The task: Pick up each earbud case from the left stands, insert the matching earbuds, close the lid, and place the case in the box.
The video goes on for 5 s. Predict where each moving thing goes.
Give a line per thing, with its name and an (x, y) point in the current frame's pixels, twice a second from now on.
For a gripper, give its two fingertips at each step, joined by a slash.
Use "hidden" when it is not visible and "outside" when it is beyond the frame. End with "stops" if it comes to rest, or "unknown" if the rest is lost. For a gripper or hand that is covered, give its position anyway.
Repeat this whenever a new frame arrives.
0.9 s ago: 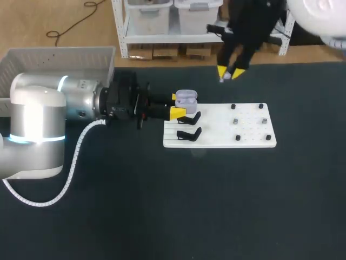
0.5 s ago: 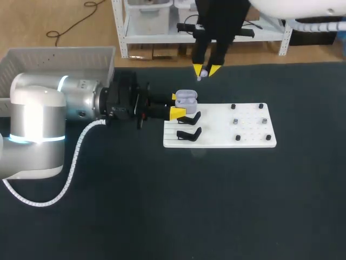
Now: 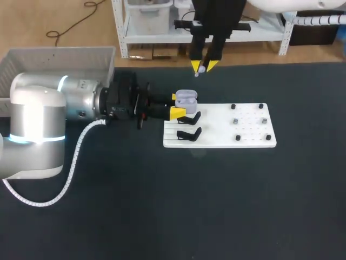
lavender earbud: (201, 70) (188, 80) (186, 86) (184, 92) (183, 96) (184, 96) (184, 97) (183, 98) stops
robot's right gripper: (197, 70)/(205, 70) (185, 81)/(192, 80) (178, 89)/(185, 88) (181, 95)/(188, 93) (180, 96)/(186, 95) (181, 97)/(187, 95) (180, 96)/(187, 95) (179, 97)/(186, 95) (179, 98)/(185, 97) (166, 95)/(191, 88) (184, 76)/(222, 74)

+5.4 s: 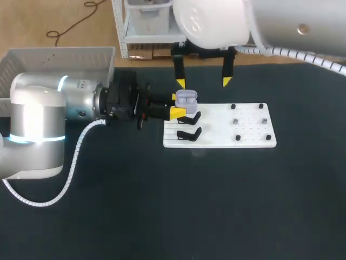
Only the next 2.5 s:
lavender earbud case: (187, 102) (187, 103) (186, 105) (177, 95) (139, 70) (103, 53)
robot's left gripper: (186, 103)/(185, 110) (186, 103)/(185, 110) (186, 103)/(185, 110) (179, 95)/(179, 101) (137, 69)/(139, 74) (75, 52)/(80, 56)
robot's right gripper: (187, 87)/(223, 85) (186, 94)/(222, 91) (186, 86)/(222, 84) (192, 53)/(234, 47) (203, 56)/(244, 53) (205, 57)/(245, 54)

